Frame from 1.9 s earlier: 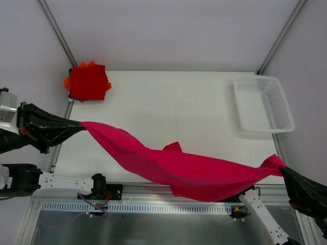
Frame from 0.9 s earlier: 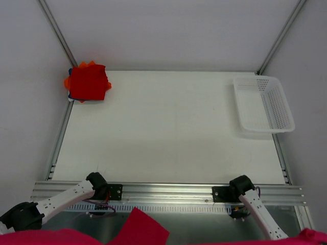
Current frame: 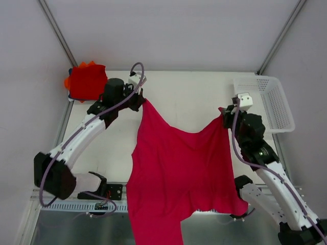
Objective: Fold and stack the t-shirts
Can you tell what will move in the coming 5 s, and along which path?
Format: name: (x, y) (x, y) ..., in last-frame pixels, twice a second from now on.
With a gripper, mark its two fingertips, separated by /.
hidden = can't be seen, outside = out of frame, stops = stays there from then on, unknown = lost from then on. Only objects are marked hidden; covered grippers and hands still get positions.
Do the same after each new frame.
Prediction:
crimson t-shirt: (176, 174) (169, 156) (165, 138) (163, 134) (163, 134) (163, 134) (163, 134) (163, 134) (160, 133) (157, 133) (157, 133)
robot's left gripper: (145, 99)/(145, 100) (138, 84)/(138, 85) (126, 75)/(126, 75) (113, 68)/(127, 74) (102, 60)/(120, 62) (141, 113)/(157, 114) (142, 129)/(157, 129) (145, 133)/(159, 133) (138, 132)/(153, 132) (128, 134)/(144, 134) (131, 125)/(147, 126)
robot's right gripper: (222, 109)/(222, 109) (216, 94)/(216, 94) (221, 85)/(221, 85) (216, 82)/(232, 80) (220, 76)/(239, 76) (199, 118)/(217, 118) (206, 130)/(223, 132) (209, 134)/(227, 137) (212, 135)/(229, 139) (211, 136)/(227, 139) (187, 141)/(201, 142)

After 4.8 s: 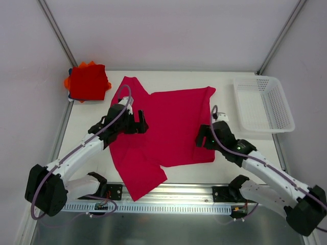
robot's left gripper: (131, 126)/(148, 126) (130, 132)/(146, 132) (129, 137)/(145, 136) (130, 139)/(145, 138) (130, 139)/(145, 138) (130, 138)/(145, 138) (130, 138)/(145, 138) (130, 138)/(145, 138) (131, 139)/(146, 139) stops
robot's right gripper: (196, 140)/(210, 141) (186, 140)/(200, 141) (187, 142)/(198, 143) (191, 142)/(196, 143) (193, 143)/(194, 143) (193, 143)/(197, 143) (194, 144)/(197, 144) (195, 143)/(195, 143) (196, 144)/(196, 144) (205, 139)/(205, 139) (219, 138)/(219, 138)

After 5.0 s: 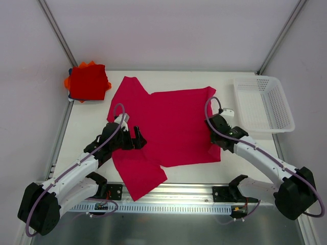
crimson t-shirt: (159, 133) (163, 132) stops
robot's left gripper: (131, 141)/(146, 141) (131, 141)/(146, 141) (132, 142)/(146, 142) (135, 152)/(149, 151) (116, 174)/(135, 172) (112, 176)/(130, 167) (116, 179)/(126, 174) (122, 180)/(126, 179) (124, 179)/(124, 179) (124, 173)/(125, 173) (123, 169)/(123, 169)
robot's right gripper: (218, 138)/(218, 138) (233, 141)/(234, 142) (230, 136)/(247, 144) (217, 135)/(234, 140) (213, 142)/(229, 146) (208, 142)/(224, 147) (207, 143)/(222, 147) (207, 145)/(222, 148) (216, 144)/(233, 151) (219, 148)/(235, 157) (226, 151)/(241, 162)

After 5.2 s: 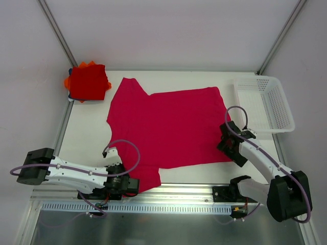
crimson t-shirt: (165, 134) (165, 133) (168, 135) (168, 135) (169, 136) (169, 132) (169, 126) (170, 120) stops
robot's left gripper: (122, 169)/(122, 169) (121, 169)/(121, 169) (121, 169)/(122, 169) (122, 169)/(122, 169) (129, 167)/(130, 167) (127, 155)/(127, 155) (123, 137)/(124, 136) (127, 129)/(127, 129) (127, 126)/(127, 126) (126, 128)/(126, 128) (118, 131)/(133, 123)
robot's right gripper: (223, 151)/(238, 163) (217, 150)/(231, 162) (225, 156)/(226, 157) (226, 157)/(226, 157) (227, 158)/(227, 158) (228, 154)/(228, 154) (227, 139)/(227, 139) (221, 130)/(221, 130) (217, 128)/(220, 129) (212, 113)/(227, 119) (214, 119)/(231, 124)

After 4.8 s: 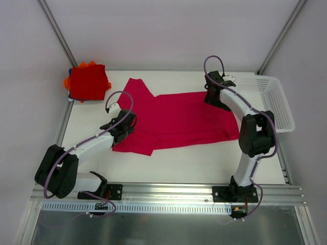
robot's left gripper: (125, 129)/(128, 128) (116, 129)/(132, 120) (119, 153)/(133, 146) (119, 154)/(133, 146) (136, 152)/(150, 147) (145, 151)/(159, 146) (149, 150)/(154, 149) (150, 150)/(153, 149) (151, 150)/(151, 150) (148, 143)/(149, 143) (153, 129)/(154, 128)
robot's right gripper: (212, 104)/(228, 110) (211, 129)/(229, 134) (208, 136)/(226, 141) (208, 140)/(226, 144) (208, 141)/(226, 146) (208, 142)/(226, 146) (208, 142)/(226, 146) stops

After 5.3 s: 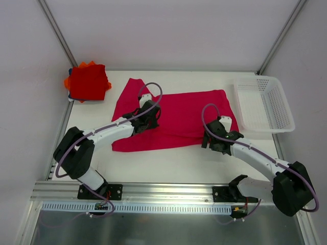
robot's left gripper: (154, 123)/(154, 123) (148, 113)/(149, 113) (139, 108)/(154, 104) (139, 132)/(156, 130) (140, 144)/(157, 143) (138, 145)/(155, 144) (140, 145)/(156, 144) (142, 143)/(158, 142) stops
robot's right gripper: (207, 144)/(225, 148) (205, 145)/(222, 148) (203, 146)/(221, 149) (202, 148)/(219, 150) (207, 136)/(225, 139) (213, 134)/(230, 138) (216, 132)/(225, 134) (221, 131)/(221, 131) (223, 120)/(223, 120) (219, 112)/(235, 115) (216, 107)/(234, 111)

